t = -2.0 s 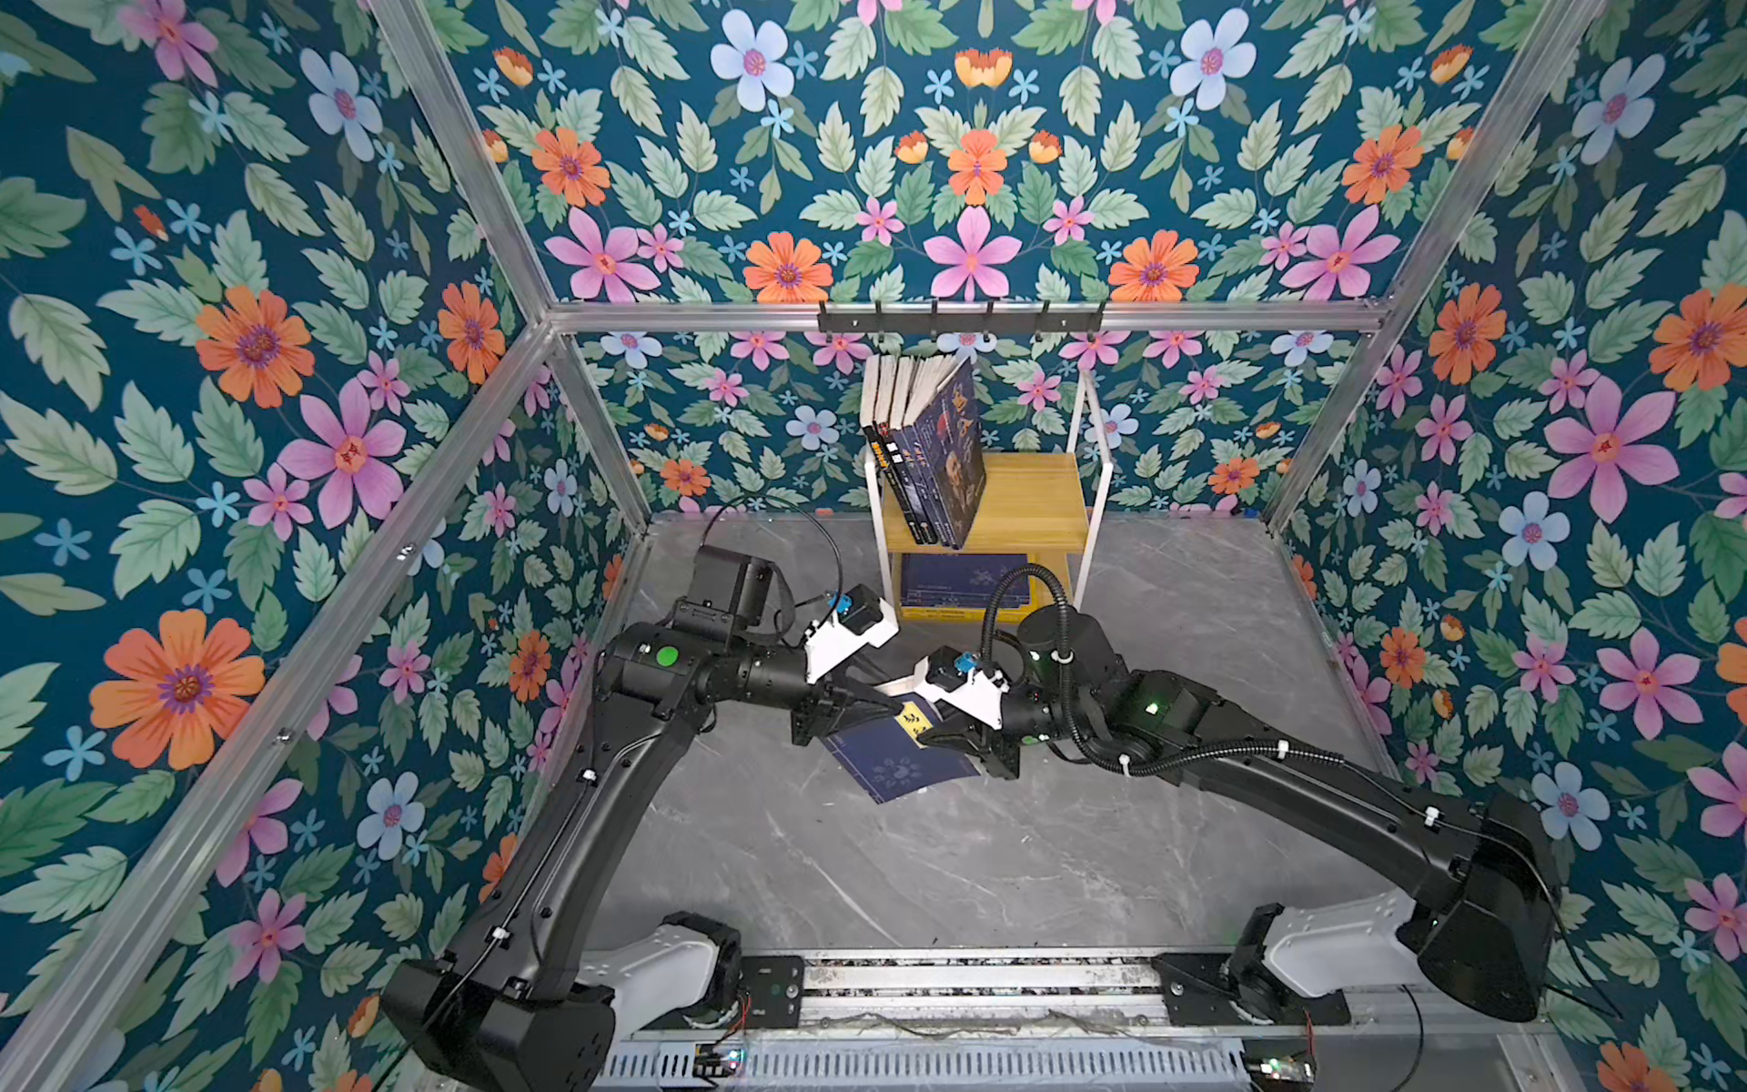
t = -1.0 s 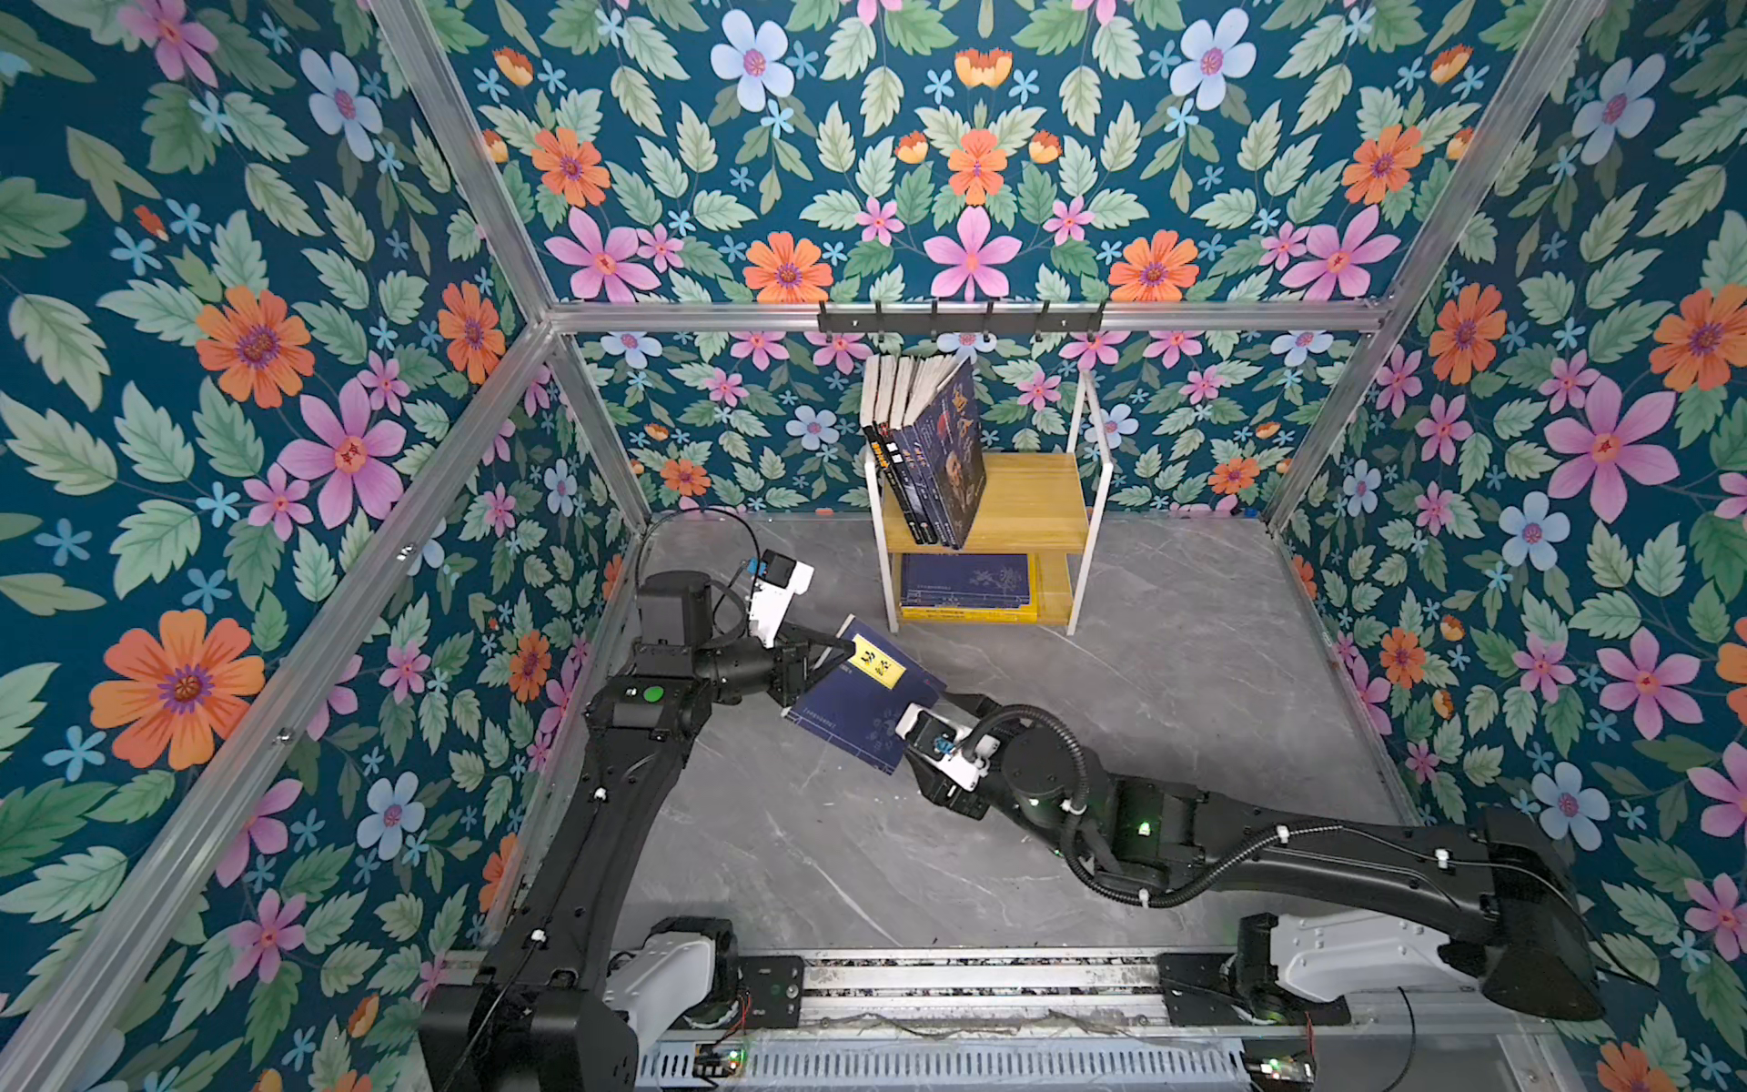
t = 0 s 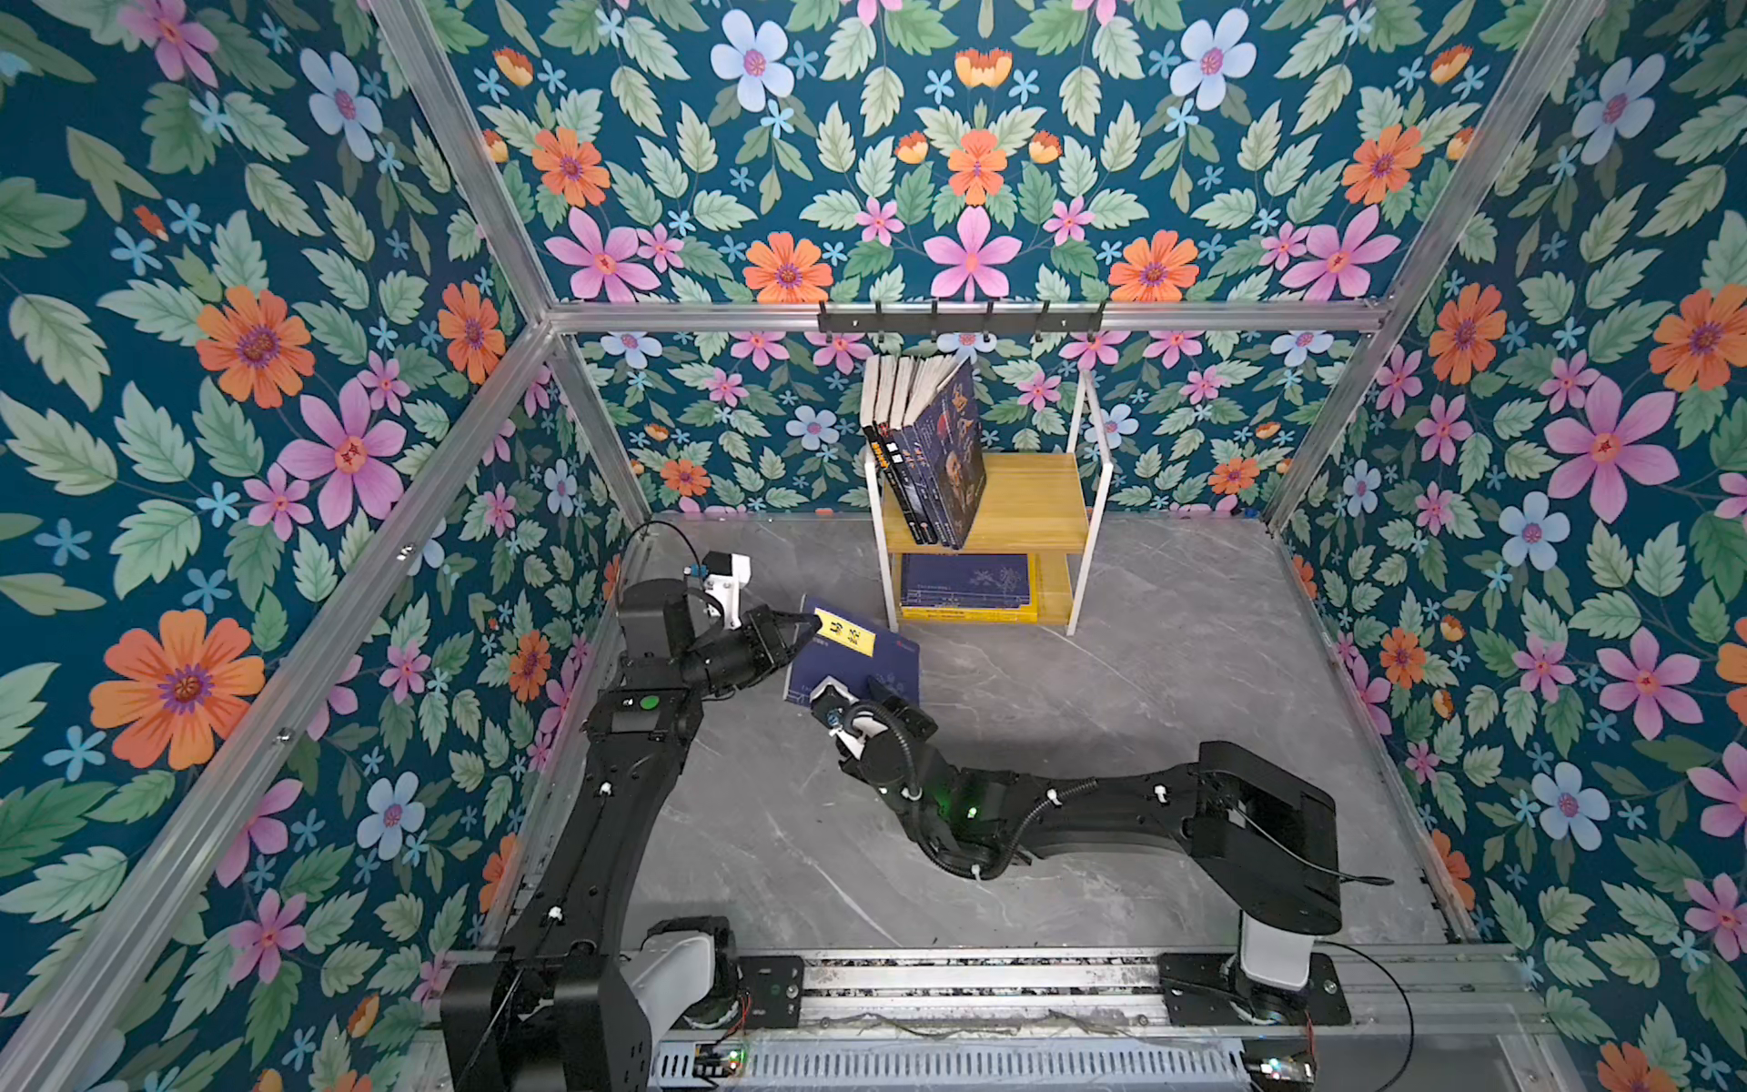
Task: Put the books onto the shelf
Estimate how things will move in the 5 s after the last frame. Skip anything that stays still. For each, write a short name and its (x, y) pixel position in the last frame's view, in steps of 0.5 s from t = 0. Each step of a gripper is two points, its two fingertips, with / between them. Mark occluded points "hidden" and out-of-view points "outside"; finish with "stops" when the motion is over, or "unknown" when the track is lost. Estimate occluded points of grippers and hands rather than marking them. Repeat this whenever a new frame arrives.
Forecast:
blue book with yellow label: (852, 663) (854, 680) (894, 674) (958, 583) (1023, 473) (975, 454) (959, 451) (953, 453) (958, 456) stops
robot's left gripper: (815, 623)/(818, 621) (807, 626)/(824, 613) (803, 616)/(832, 608) (771, 619)/(825, 620) (721, 626)/(790, 628) (741, 632)/(807, 636) stops
robot's right gripper: (849, 701)/(872, 679) (871, 705)/(875, 701) (923, 719)/(928, 715) (963, 641)/(969, 638) (1029, 504)/(1035, 503) (989, 480)/(994, 479) (971, 487)/(976, 486) (957, 486)/(968, 484) (948, 491)/(974, 484) (952, 513)/(978, 503) (1014, 484)/(1015, 484)

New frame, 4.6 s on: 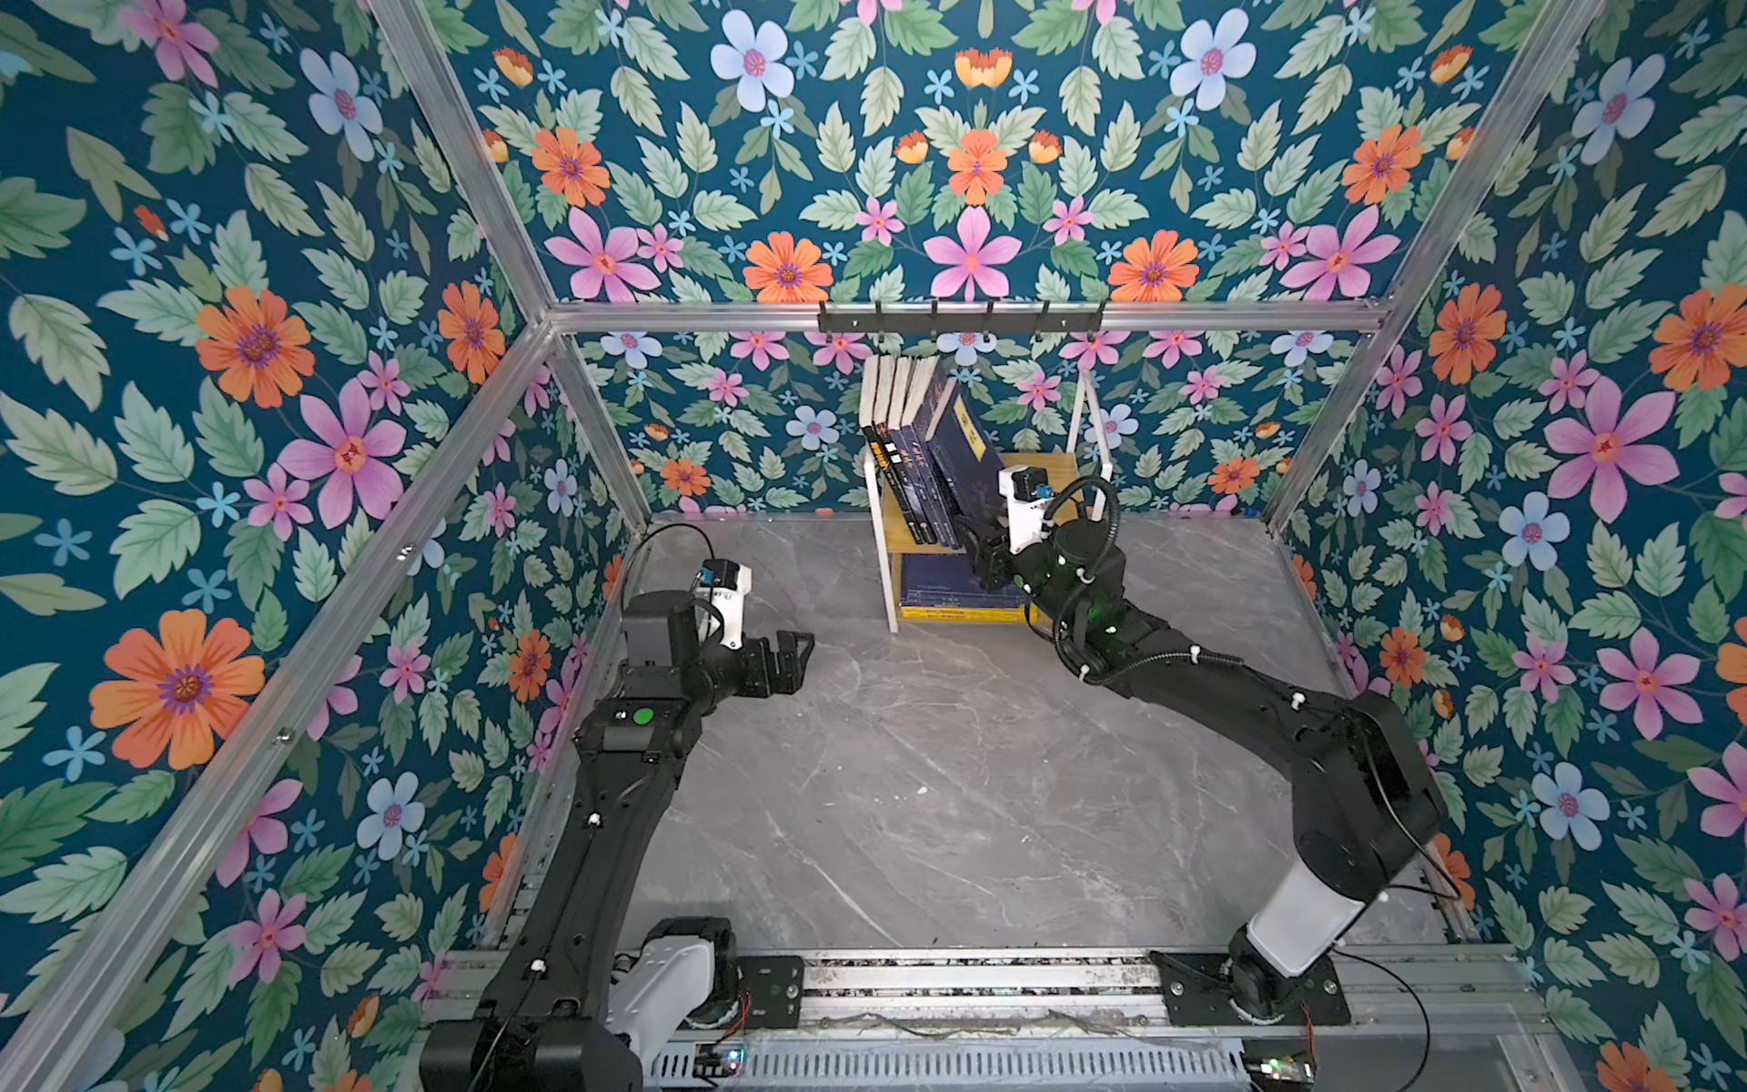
robot's left gripper: (746, 636)/(811, 639) (743, 634)/(808, 636) (742, 632)/(808, 635) (740, 632)/(805, 634) (739, 632)/(804, 632) (737, 634)/(801, 633) (726, 621)/(792, 619) (714, 615)/(783, 619) (723, 657)/(788, 667) (727, 669)/(791, 681) (709, 666)/(775, 669)
robot's right gripper: (958, 518)/(983, 508) (1020, 483)/(1021, 483) (1030, 475)/(1031, 475) (996, 485)/(997, 485) (990, 487)/(991, 487) (986, 486)/(986, 486) (1001, 506)/(1025, 499) (1060, 625)/(1123, 605) (1114, 717)/(1185, 704) (1181, 718)/(1256, 724) (1193, 710)/(1266, 722)

